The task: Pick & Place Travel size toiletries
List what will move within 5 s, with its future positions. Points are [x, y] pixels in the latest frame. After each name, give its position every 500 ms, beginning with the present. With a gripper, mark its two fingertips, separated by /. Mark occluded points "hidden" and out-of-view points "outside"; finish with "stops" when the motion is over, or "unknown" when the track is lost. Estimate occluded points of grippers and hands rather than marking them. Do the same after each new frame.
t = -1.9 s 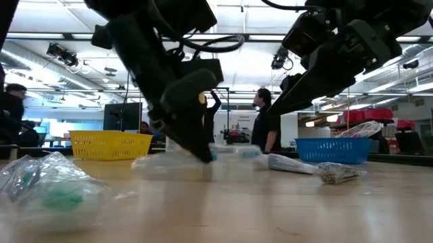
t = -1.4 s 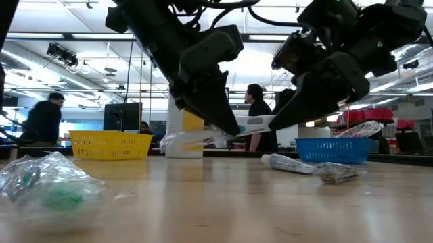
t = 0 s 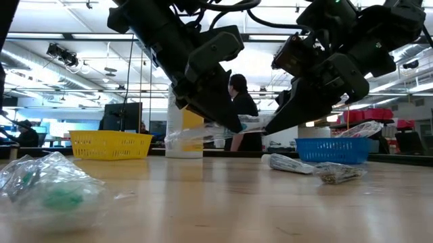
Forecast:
wrapped blue and white toothbrush: [223, 131] [257, 122] [290, 113] [325, 104] [339, 119] [343, 125] stops
robot's left gripper: [238, 131]/[241, 131] [235, 130]/[244, 129] [233, 107]/[241, 107] [231, 91]/[238, 91] [230, 93]/[237, 93] [231, 93]/[237, 93] [234, 95]/[240, 94] stops
robot's right gripper: [268, 131]/[264, 132] [274, 138]/[270, 139] [290, 128]/[287, 127] [338, 102]/[340, 101] [355, 114]/[358, 112] [352, 117]/[357, 115] [335, 118]/[342, 113] [300, 72]/[300, 84] [321, 81]/[315, 98] [365, 83]/[340, 101] [287, 129]/[287, 136]

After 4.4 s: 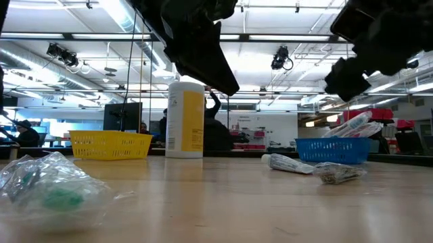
small white toothpaste tube: [290, 163] [287, 163] [284, 163] [289, 157] [304, 143] hidden hidden hidden hidden hidden hidden
robot's left gripper: [235, 94]/[238, 91] [235, 96]/[240, 93] [236, 96]/[239, 93] [235, 96]/[238, 94] [235, 96]/[238, 94] [234, 97]/[237, 95] [235, 95]/[240, 93] [235, 96]/[240, 93] [235, 96]/[241, 93] [235, 96]/[240, 93] [250, 85]/[256, 81]
robot's right gripper: [346, 71]/[326, 91] [293, 121]/[291, 127] [281, 166]/[283, 166] [282, 167]/[282, 168] [298, 146]/[297, 148] [375, 36]/[362, 48] outside outside outside outside outside

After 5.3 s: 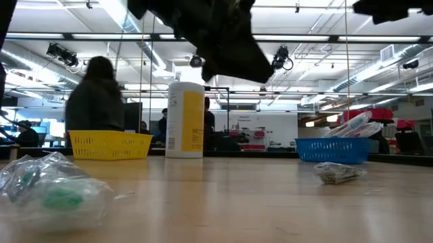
small clear packet of cotton swabs: [339, 173] [339, 173] [334, 172] [329, 172] [285, 148] [272, 127] [252, 95] [250, 83] [250, 82] [229, 96] [153, 88]
robot's left gripper: [265, 81]/[271, 75] [287, 110]/[298, 100] [252, 84]/[259, 76] [242, 83]/[249, 76] [243, 84]/[250, 76] [249, 84]/[255, 74] [251, 82]/[258, 70] [249, 84]/[255, 74] [250, 82]/[253, 77] [234, 96]/[237, 94] [155, 80]/[159, 81]
robot's right gripper: [370, 0]/[357, 7] [363, 56]/[344, 67] [365, 164]/[335, 163] [354, 181]/[337, 178] [303, 155]/[299, 152] [285, 134]/[282, 131] [263, 105]/[262, 103] [258, 91]/[258, 90] [256, 85]/[256, 84] [255, 92]/[255, 91] [255, 97]/[257, 99]

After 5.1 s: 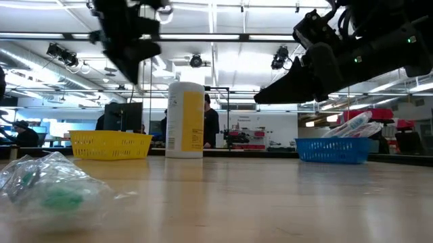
small clear packet of cotton swabs: [135, 85] [108, 132] hidden hidden hidden hidden hidden hidden hidden hidden hidden
wrapped green and white toothbrush: [53, 191] [53, 191] [53, 191] [53, 191] [53, 191] [52, 191] [52, 191] [51, 192] [151, 146] [220, 116] [238, 109]
robot's left gripper: [136, 81]/[140, 82] [104, 122]/[108, 125] [101, 132]/[109, 138] [133, 111]/[141, 114] [170, 88]/[177, 88] [183, 64]/[182, 53] [111, 99]/[84, 85] [49, 188]/outside [106, 172]/[102, 173] [229, 118]/[229, 118] [242, 114]/[242, 113]
robot's right gripper: [255, 99]/[257, 100] [256, 102]/[259, 103] [256, 102]/[258, 104] [265, 51]/[262, 58] [365, 73]/[337, 89] [344, 80]/[322, 91] [334, 81]/[317, 90] [322, 71]/[306, 82] [307, 57]/[294, 70] [290, 81]/[277, 89] [278, 108]/[270, 110]

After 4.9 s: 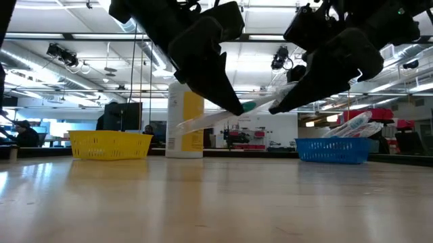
wrapped green and white toothbrush: [238, 109] [238, 110] [238, 110] [250, 129] [273, 116] [319, 100] [344, 110] [351, 127] stops
robot's left gripper: [242, 113]/[242, 113] [241, 115]/[241, 115] [241, 115]/[242, 115] [240, 115]/[243, 114] [239, 114]/[243, 113] [244, 110]/[248, 109] [245, 109]/[249, 108] [245, 109]/[249, 108] [245, 109]/[249, 108] [245, 109]/[249, 108] [248, 107]/[252, 105]
robot's right gripper: [280, 109]/[271, 111] [271, 103]/[267, 104] [271, 104]/[268, 105] [281, 117]/[279, 118] [303, 103]/[300, 105] [343, 83]/[344, 83] [363, 96]/[368, 96] [360, 119]/[365, 118] [348, 125]/[356, 122] [332, 108]/[338, 109] [332, 67]/[326, 81]

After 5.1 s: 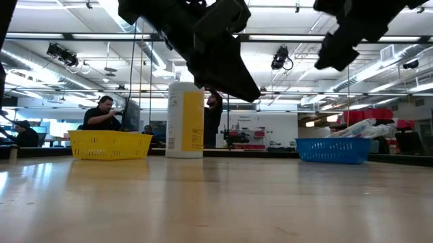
robot's left gripper: [254, 101]/[259, 98] [257, 98]/[262, 95] [257, 98]/[262, 95] [256, 99]/[261, 95] [256, 99]/[261, 95] [256, 99]/[261, 95] [257, 98]/[261, 95] [257, 98]/[263, 93] [257, 98]/[263, 93] [233, 73]/[235, 66] [164, 8]/[161, 2]
robot's right gripper: [332, 54]/[321, 71] outside/[390, 104] outside outside outside [416, 107]/[391, 117] outside outside outside outside outside

